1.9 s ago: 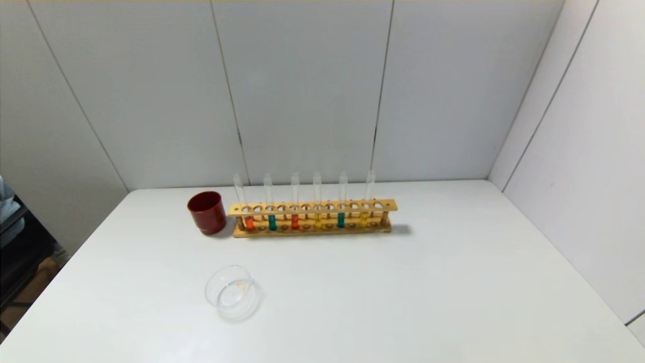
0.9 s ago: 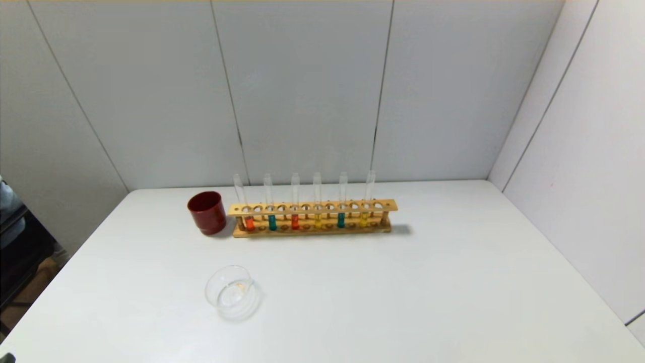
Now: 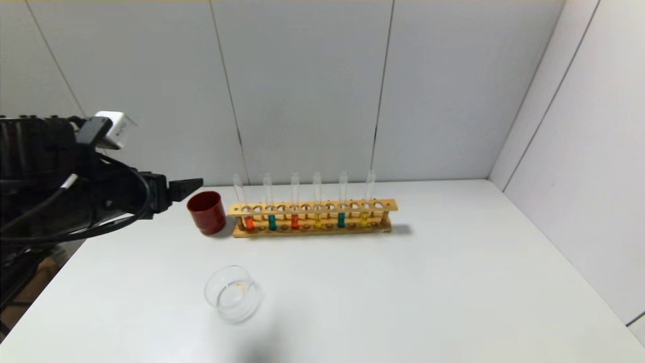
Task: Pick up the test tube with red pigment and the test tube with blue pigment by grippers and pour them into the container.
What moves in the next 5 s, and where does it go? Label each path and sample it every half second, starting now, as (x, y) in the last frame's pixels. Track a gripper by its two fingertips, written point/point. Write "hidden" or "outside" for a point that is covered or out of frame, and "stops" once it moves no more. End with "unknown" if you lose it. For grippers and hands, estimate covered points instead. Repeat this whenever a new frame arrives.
test tube with red pigment: (244, 202) (244, 202) (244, 202) (244, 202) (243, 201) (238, 185) (214, 161) (185, 174) (156, 211) (144, 233) (139, 238)
robot's left gripper: (152, 173)/(200, 177) (196, 183)/(235, 185) (211, 189)/(248, 191) (225, 190)/(252, 191) (240, 192)/(245, 192) (236, 173)/(242, 173) (216, 138)/(223, 138) (182, 161)/(191, 162) (151, 202)/(159, 205) (145, 222)/(151, 228) (144, 226)/(149, 234)

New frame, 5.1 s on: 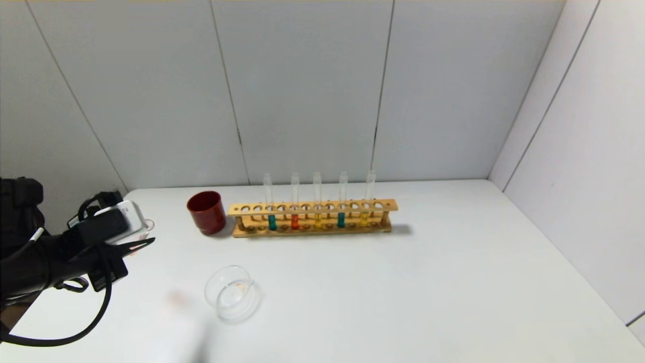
test tube with red pigment: (139, 238) (138, 242) (148, 246) (159, 249) (171, 252) (182, 253) (191, 252) (198, 251) (201, 249) (203, 247) (204, 242)
robot's left gripper: (145, 227)/(149, 234) (152, 237)/(154, 245) (155, 239)/(155, 247) (170, 240)/(170, 248) (179, 241)/(178, 249) (189, 243)/(187, 251) (196, 243)/(193, 250) (201, 238)/(199, 245) (204, 240)/(201, 246) (205, 240)/(201, 247) (207, 232)/(203, 238)

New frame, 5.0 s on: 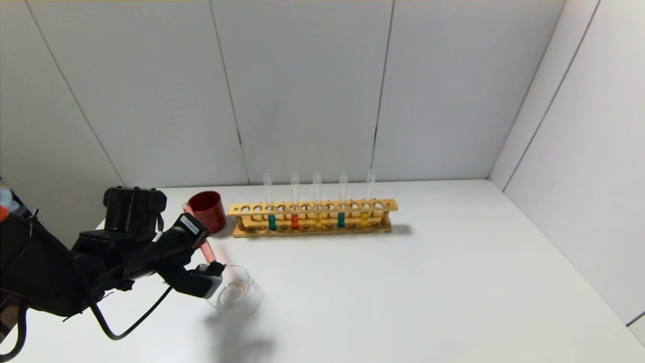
test tube with red pigment: (204, 242) (204, 241) (204, 239) (205, 237) (204, 235) (203, 233) (206, 236) (206, 231) (206, 234) (208, 230) (208, 224)

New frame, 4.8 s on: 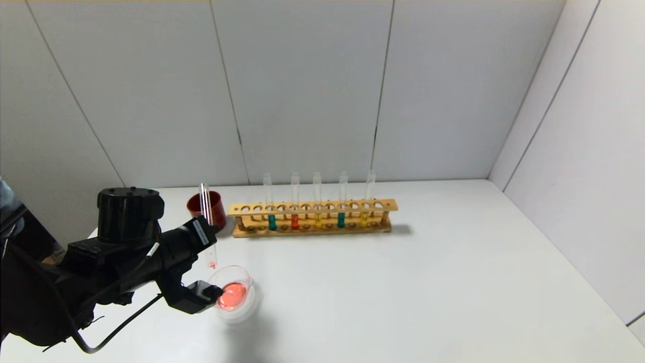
test tube with red pigment: (209, 226) (208, 221) (203, 224) (189, 219) (187, 203) (188, 184) (191, 168) (201, 176) (209, 187) (211, 195) (213, 198)
robot's left gripper: (215, 228)/(209, 231) (215, 223)/(209, 226) (211, 226)/(205, 231) (195, 214)/(193, 221) (187, 196)/(192, 202) (177, 145)/(185, 147) (188, 157)/(195, 158) (201, 165)/(207, 165) (207, 171)/(213, 171) (210, 175)/(216, 175) (200, 175)/(227, 177)

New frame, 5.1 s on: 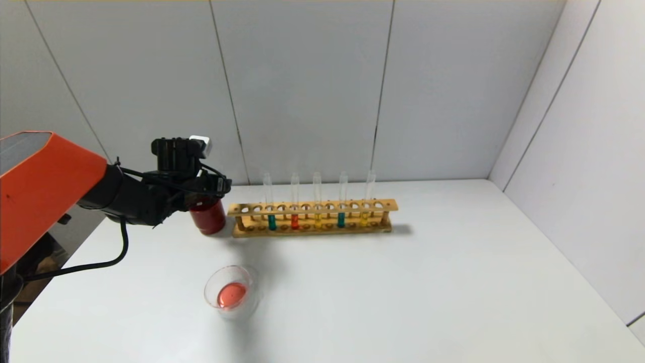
test tube with blue pigment: (270, 202) (270, 202) (270, 202) (270, 202) (270, 202) (270, 202) (270, 202) (270, 202) (270, 202) (270, 201) (265, 189)
robot's left gripper: (198, 174)/(228, 177) (187, 156)/(229, 162) (196, 159)/(244, 169) (233, 169)/(283, 176) (242, 175)/(289, 178) (240, 186)/(283, 188) (246, 188)/(288, 190) (252, 192)/(283, 193) (267, 194)/(273, 194) (268, 190)/(274, 190) (263, 177)/(269, 176)

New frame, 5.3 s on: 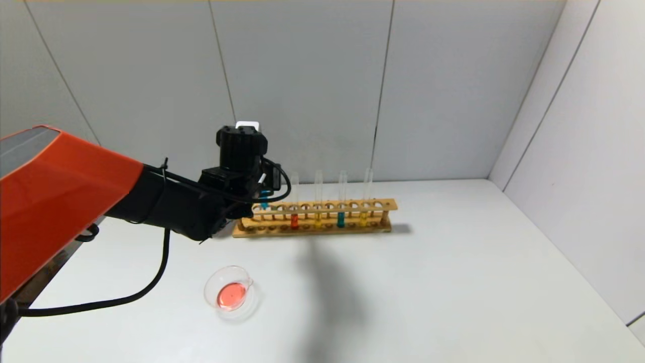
test tube with blue pigment: (261, 178) (245, 154) (221, 171) (199, 193) (194, 220) stops
robot's left gripper: (257, 164)/(264, 164) (243, 140)/(250, 140) (212, 136)/(220, 136) (194, 183)/(202, 184) (190, 208)/(197, 211) (197, 207)/(203, 212) (200, 218)/(205, 224) (207, 221)/(210, 228) (197, 220)/(200, 227) (201, 216)/(203, 224) (207, 215)/(209, 222)

